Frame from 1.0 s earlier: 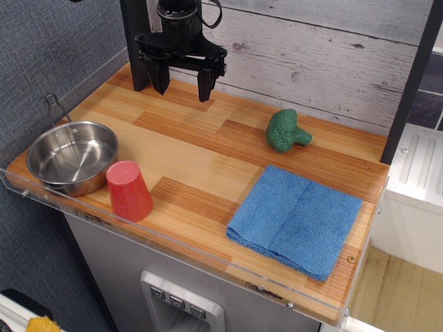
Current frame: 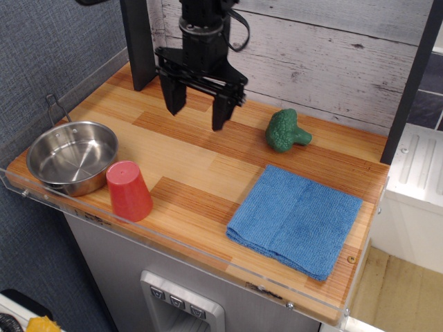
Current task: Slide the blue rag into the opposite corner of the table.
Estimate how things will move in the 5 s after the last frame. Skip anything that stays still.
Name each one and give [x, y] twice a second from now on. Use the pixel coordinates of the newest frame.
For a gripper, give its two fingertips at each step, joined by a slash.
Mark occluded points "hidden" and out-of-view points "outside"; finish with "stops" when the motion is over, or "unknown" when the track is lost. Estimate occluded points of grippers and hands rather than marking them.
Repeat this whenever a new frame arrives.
blue rag: [296, 220] [296, 220] [296, 220] [298, 219] [297, 217] [268, 214] [239, 212] [219, 189] [192, 174] [185, 150] [179, 133]
black gripper: [174, 115]/[217, 131] [229, 160]/[249, 168] [274, 205]/[282, 209] [283, 222]/[291, 226] [286, 223]/[293, 224] [259, 221]/[266, 222] [231, 219]/[239, 219] [212, 196]/[220, 196] [188, 182]/[195, 182] [180, 158]/[187, 158] [175, 140]/[182, 140]

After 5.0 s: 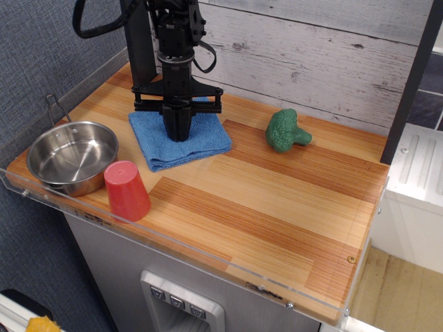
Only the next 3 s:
blue rag: [179, 133] [176, 126] [172, 122] [171, 120] stops
black gripper: [175, 140]/[182, 140] [171, 127]/[178, 127] [166, 120]/[173, 120] [151, 101]/[187, 102] [162, 84]/[207, 90] [212, 89]/[258, 103] [271, 121]/[326, 138]

